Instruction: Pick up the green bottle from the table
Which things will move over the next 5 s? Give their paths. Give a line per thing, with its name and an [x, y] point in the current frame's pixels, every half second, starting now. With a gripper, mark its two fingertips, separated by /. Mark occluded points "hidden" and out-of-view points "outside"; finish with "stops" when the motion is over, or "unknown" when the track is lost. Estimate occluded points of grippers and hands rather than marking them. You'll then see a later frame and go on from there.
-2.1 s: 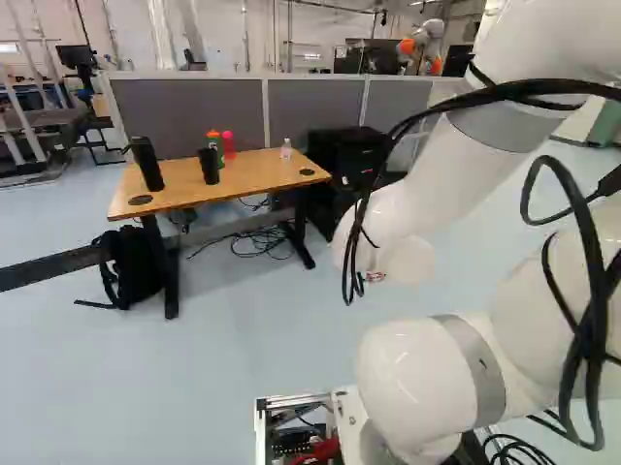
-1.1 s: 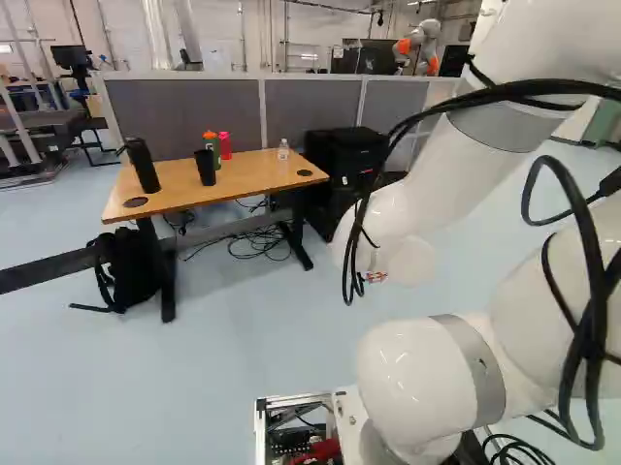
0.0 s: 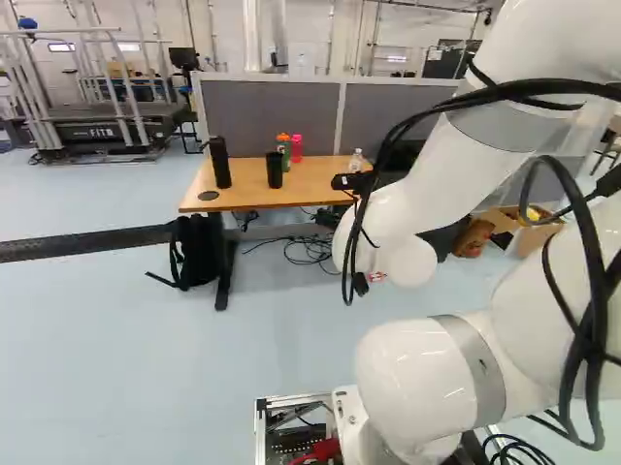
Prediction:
green bottle with orange cap: [283, 153] [307, 158] [312, 164] [309, 171] [307, 175] stops
robot's right gripper: [319, 209]/[361, 207] [319, 209]/[361, 207] [319, 209]/[361, 207] [319, 209]/[361, 207] [319, 209]/[361, 207] [318, 205]/[359, 204] [317, 198]/[356, 197] [316, 191]/[354, 190] [320, 188]/[356, 185] [316, 185]/[349, 179] [308, 184]/[339, 174]

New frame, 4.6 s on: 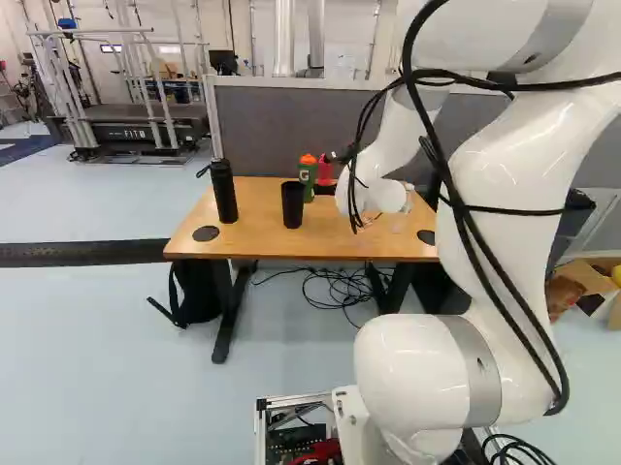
green bottle with orange cap: [307, 179] [307, 179] [307, 179] [307, 179] [307, 179] [307, 179] [307, 179] [308, 177] [311, 170] [317, 161] [327, 155]
robot's right gripper: [314, 185]/[346, 178] [308, 183]/[338, 173] [308, 179]/[336, 171] [304, 181]/[329, 170] [298, 182]/[321, 174] [293, 188]/[312, 175] [290, 187]/[308, 174] [292, 183]/[301, 177] [296, 175]/[305, 169] [301, 164]/[310, 159] [310, 160]/[321, 156]

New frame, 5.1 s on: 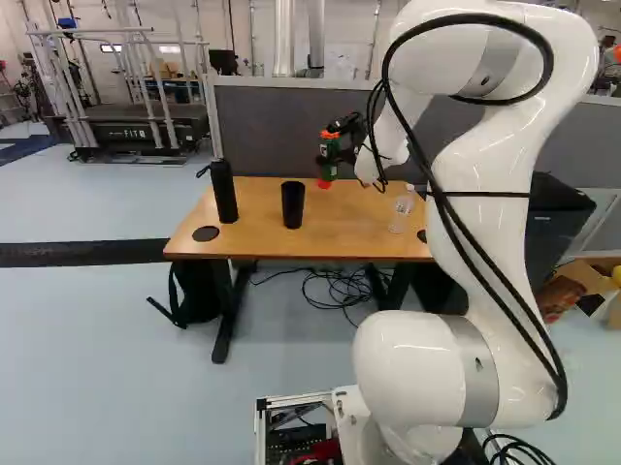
green bottle with orange cap: [329, 154] [333, 150] [338, 147] [339, 146] [338, 149] [336, 156] [335, 166] [338, 183] [343, 199] [347, 211] [349, 216]
robot's right gripper: [312, 159]/[324, 155] [320, 154]/[332, 150] [321, 148]/[334, 145] [321, 149]/[335, 145] [320, 151]/[334, 147] [317, 155]/[332, 153] [316, 165]/[332, 163] [319, 180]/[335, 179] [324, 194]/[341, 193] [328, 204]/[346, 203] [329, 207]/[347, 206]

